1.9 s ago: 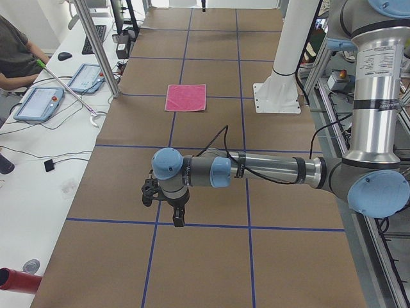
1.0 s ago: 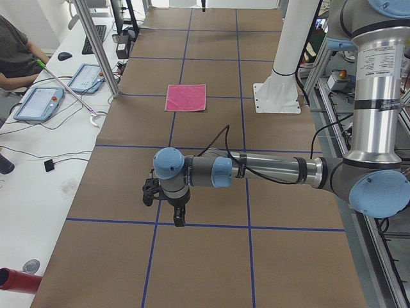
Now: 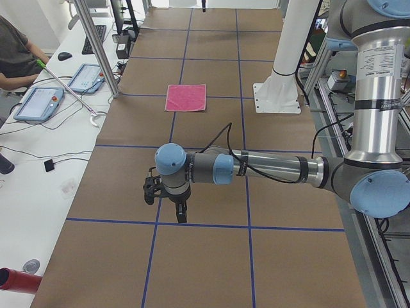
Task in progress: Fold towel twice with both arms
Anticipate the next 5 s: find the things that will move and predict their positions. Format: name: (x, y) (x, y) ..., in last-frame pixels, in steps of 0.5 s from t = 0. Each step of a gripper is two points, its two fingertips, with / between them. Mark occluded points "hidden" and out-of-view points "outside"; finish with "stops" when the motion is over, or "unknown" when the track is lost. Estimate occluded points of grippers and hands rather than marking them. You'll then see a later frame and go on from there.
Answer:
robot's left gripper: (184, 219)/(183, 196) (182, 216)/(182, 194) (179, 211)/(179, 189) (179, 207)/(179, 185) (178, 195)/(177, 175) (179, 186)/(177, 166) (179, 181)/(177, 162) stops
robot's right gripper: (206, 14)/(206, 9) (205, 16)/(205, 12) (201, 26)/(202, 22) (199, 45)/(203, 42) (205, 67)/(210, 64) (208, 79)/(214, 75) (205, 86)/(211, 82) (203, 88)/(208, 84) (203, 89)/(208, 86) stops

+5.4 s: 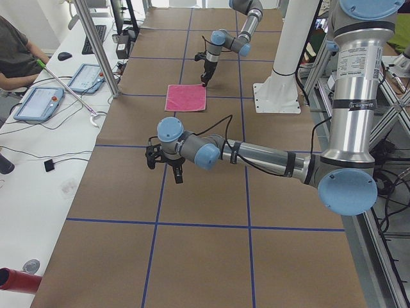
pink and grey towel: (186, 98) (186, 98) (186, 98) (186, 98) (186, 98) (186, 98) (189, 95) (192, 92) stops
robot's left gripper: (179, 180)/(177, 161) (179, 180)/(177, 161) (179, 180)/(177, 161) (180, 180)/(178, 161) (180, 180)/(177, 161) (180, 178)/(177, 160) (177, 161)/(174, 144) (186, 136)/(181, 121) (205, 115)/(199, 102) (215, 108)/(208, 96) (215, 106)/(210, 96)
robot's right gripper: (204, 88)/(205, 87) (204, 88)/(205, 87) (204, 87)/(205, 86) (204, 87)/(205, 86) (204, 87)/(205, 86) (204, 86)/(204, 86) (206, 82)/(206, 82) (209, 79)/(209, 79) (212, 77)/(212, 77) stops

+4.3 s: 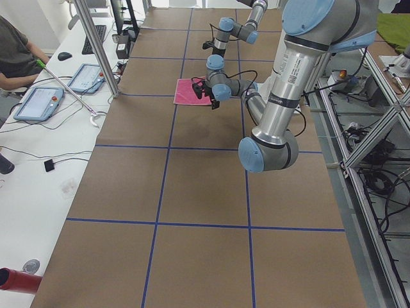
robot's left gripper: (213, 109)/(206, 97) (216, 107)/(210, 96) (215, 106)/(211, 98) (215, 106)/(211, 98) (214, 106)/(211, 99) (214, 106)/(211, 101) (214, 107)/(211, 101) (214, 106)/(211, 102) (213, 106)/(212, 103) (212, 102)/(212, 102) (212, 99)/(212, 99)

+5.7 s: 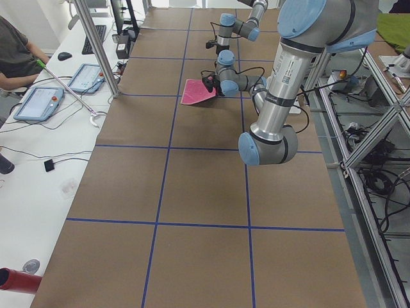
robot's left gripper: (217, 95)/(217, 95) (222, 94)/(222, 94) (223, 94)/(223, 94) (213, 97)/(213, 97) (204, 96)/(204, 96) (199, 99)/(199, 99) (197, 99)/(197, 98) (195, 99)/(195, 99) (193, 101)/(193, 101) stops
robot's right gripper: (219, 77)/(219, 76) (221, 76)/(222, 76) (222, 76)/(222, 76) (212, 75)/(212, 75) (208, 74)/(208, 74) (204, 76)/(204, 76) (202, 77)/(202, 77) (200, 78)/(201, 78) stops

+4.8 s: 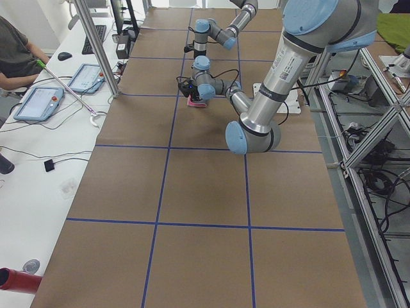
pink and grey towel: (198, 94) (198, 94) (198, 94) (198, 94) (198, 94) (198, 94) (198, 94) (198, 94) (198, 94) (204, 94) (210, 94)
robot's left gripper: (192, 101)/(192, 101) (192, 101)/(191, 101) (191, 103)/(188, 98) (190, 102)/(184, 93) (188, 101)/(182, 92) stops
robot's right gripper: (199, 79)/(199, 79) (198, 79)/(198, 79) (194, 80)/(200, 77) (192, 77)/(200, 74) (195, 74)/(205, 73) (200, 80)/(210, 80) (202, 83)/(211, 84) (203, 84)/(211, 85) (206, 85)/(208, 86) (207, 85)/(208, 85) (217, 84)/(217, 84)

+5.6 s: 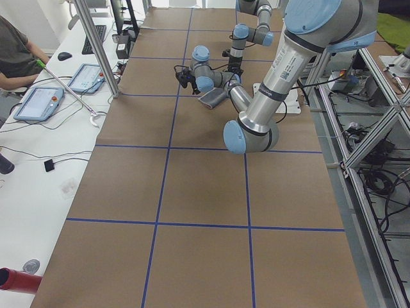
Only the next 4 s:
pink and grey towel: (218, 95) (218, 95) (218, 95) (218, 95) (218, 95) (217, 95) (215, 94) (208, 93) (199, 94)
robot's left gripper: (193, 94)/(186, 84) (205, 99)/(198, 89) (215, 102)/(209, 95) (218, 106)/(212, 100) (218, 107)/(214, 102) (216, 105)/(216, 104) (213, 100)/(213, 100) (198, 97)/(198, 97) (184, 97)/(184, 97)
robot's right gripper: (229, 87)/(231, 86) (215, 79)/(226, 78) (205, 74)/(217, 73) stops

